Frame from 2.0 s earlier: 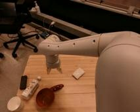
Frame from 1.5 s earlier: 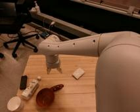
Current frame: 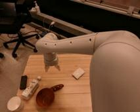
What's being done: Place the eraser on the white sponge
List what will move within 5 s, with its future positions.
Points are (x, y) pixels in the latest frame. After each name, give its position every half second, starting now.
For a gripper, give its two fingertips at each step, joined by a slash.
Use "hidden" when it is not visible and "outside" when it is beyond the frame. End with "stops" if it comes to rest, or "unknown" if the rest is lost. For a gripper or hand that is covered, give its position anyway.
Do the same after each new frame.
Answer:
robot's right gripper: (47, 71)/(60, 70) (40, 66)/(53, 63) (32, 64)/(45, 60) (24, 66)/(37, 62) (20, 71)/(33, 66) (17, 76)/(30, 70) (17, 78)/(29, 73) (18, 79)/(30, 75) (16, 83)/(28, 78) (17, 84)/(29, 80) (20, 84)/(28, 81)

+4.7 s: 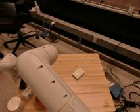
black eraser: (23, 82) (23, 83) (25, 79) (36, 69) (49, 68) (58, 71) (63, 71) (74, 71) (78, 70) (80, 69) (77, 71)
robot's right gripper: (17, 84)/(29, 80) (21, 84)/(26, 82) (23, 81)/(28, 79) (33, 69)/(38, 68) (47, 67)/(52, 67) (57, 69)/(62, 70) (61, 70)/(66, 71) (73, 70)/(78, 72) (77, 66)/(81, 67) (78, 67)/(83, 69) (76, 70)/(80, 71)

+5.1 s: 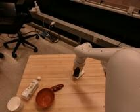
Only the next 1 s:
robot's right gripper: (75, 70)/(79, 71) (70, 72)/(82, 73) (72, 71)/(85, 74)

